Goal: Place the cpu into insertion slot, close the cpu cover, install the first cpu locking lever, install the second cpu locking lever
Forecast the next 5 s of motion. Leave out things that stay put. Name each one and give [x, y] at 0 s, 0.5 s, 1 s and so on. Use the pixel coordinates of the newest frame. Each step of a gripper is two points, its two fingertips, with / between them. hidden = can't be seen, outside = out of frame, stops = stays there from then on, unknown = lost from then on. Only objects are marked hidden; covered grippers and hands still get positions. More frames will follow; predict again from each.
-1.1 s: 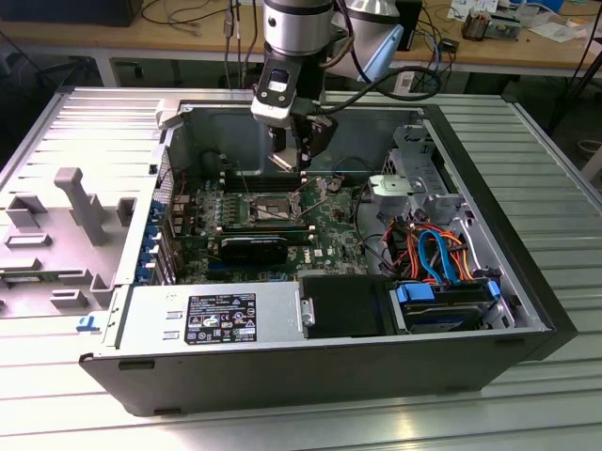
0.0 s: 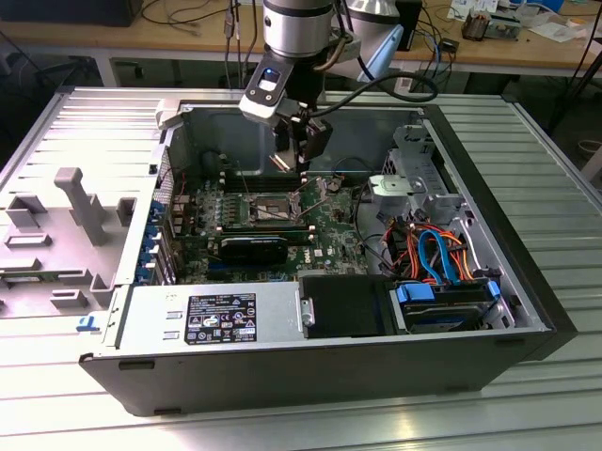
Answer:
gripper: [299, 171]/[283, 154] [299, 171]/[284, 154] [298, 172]/[285, 154] [298, 172]/[285, 154] [297, 173]/[286, 155] [297, 173]/[286, 155] [297, 174]/[287, 156] [296, 175]/[288, 157] [295, 177]/[289, 158] stops

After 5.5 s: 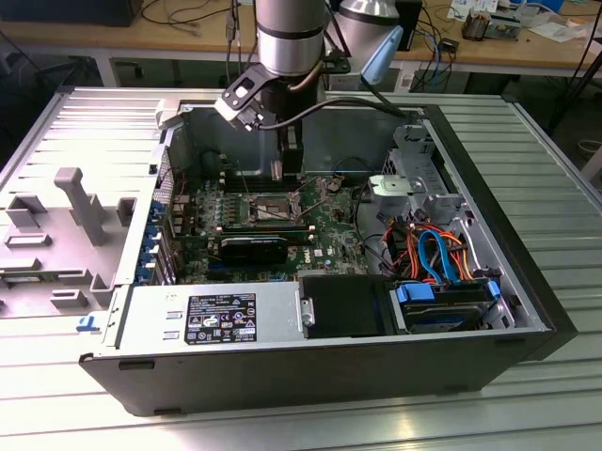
silver CPU chip: [285, 170] [283, 176] [281, 181] [280, 185] [278, 189] [275, 193] [273, 197] [271, 201] stops
gripper: [288, 183]/[286, 164] [286, 188]/[284, 169] [285, 194]/[283, 175] [283, 198]/[281, 179] [281, 202]/[279, 184] [276, 207]/[275, 189] [274, 211]/[273, 192] [273, 213]/[272, 194] stops

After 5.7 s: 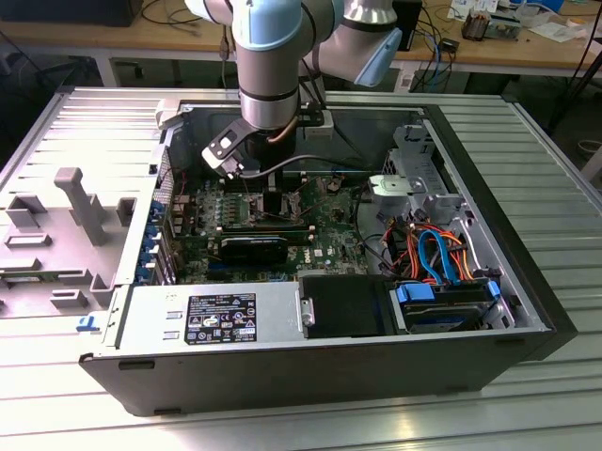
gripper: [272, 218]/[271, 197] [272, 218]/[271, 196] [273, 216]/[272, 195] [273, 216]/[272, 195] [275, 216]/[273, 194] [275, 213]/[274, 191] [275, 212]/[274, 191] [275, 210]/[274, 194] [274, 205]/[274, 201] stops

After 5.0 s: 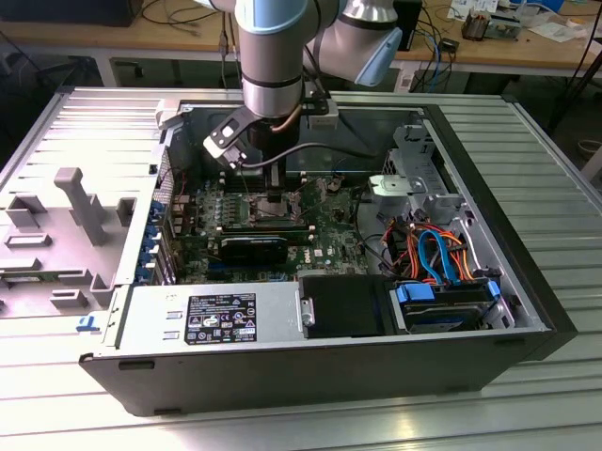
gripper: [274, 201]/[274, 201] [275, 198]/[274, 198] [275, 195]/[275, 195] [275, 190]/[275, 190] [275, 186]/[275, 186] [275, 181]/[275, 181] [275, 176]/[275, 175] [275, 170]/[275, 169] stops

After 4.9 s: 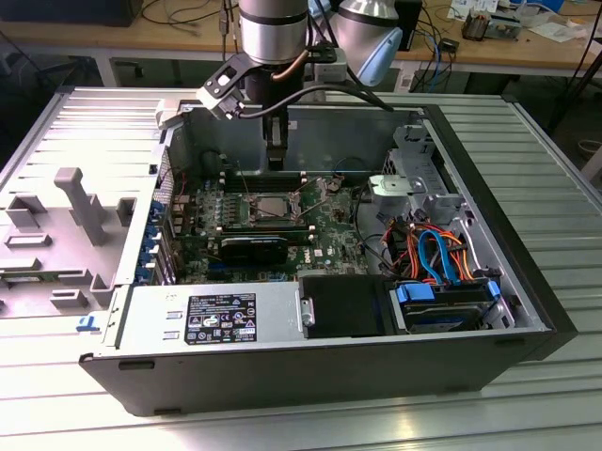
gripper: [276, 169]/[276, 169] [278, 169]/[278, 169] [279, 169]/[279, 169] [283, 169]/[283, 169] [288, 169]/[288, 169] [295, 170]/[295, 169] [299, 170]/[299, 170] [306, 170]/[306, 170] [314, 171]/[314, 171] [320, 172]/[320, 172] [327, 175]/[327, 174]

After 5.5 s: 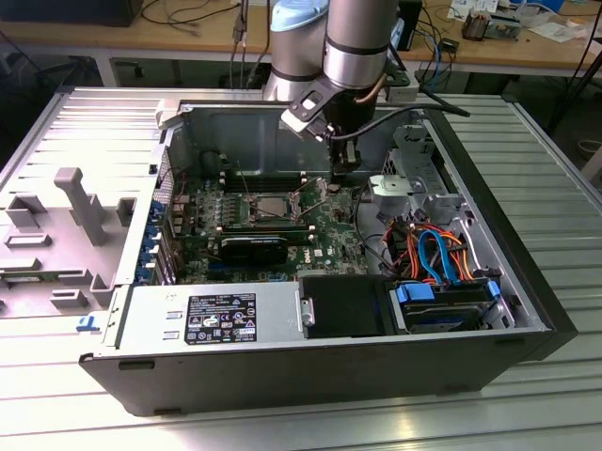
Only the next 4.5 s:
metal CPU cover frame: [310, 195] [310, 195] [310, 195] [308, 195] [306, 194] [303, 193] [300, 192] [297, 191] [287, 193] [277, 195]
gripper: [335, 181]/[334, 181] [337, 185]/[337, 185] [335, 187]/[335, 187] [329, 187]/[329, 187] [327, 187]/[327, 187] [321, 188]/[321, 187] [316, 188]/[316, 187] [308, 188]/[308, 187] [303, 188]/[303, 188] [298, 189]/[298, 189]

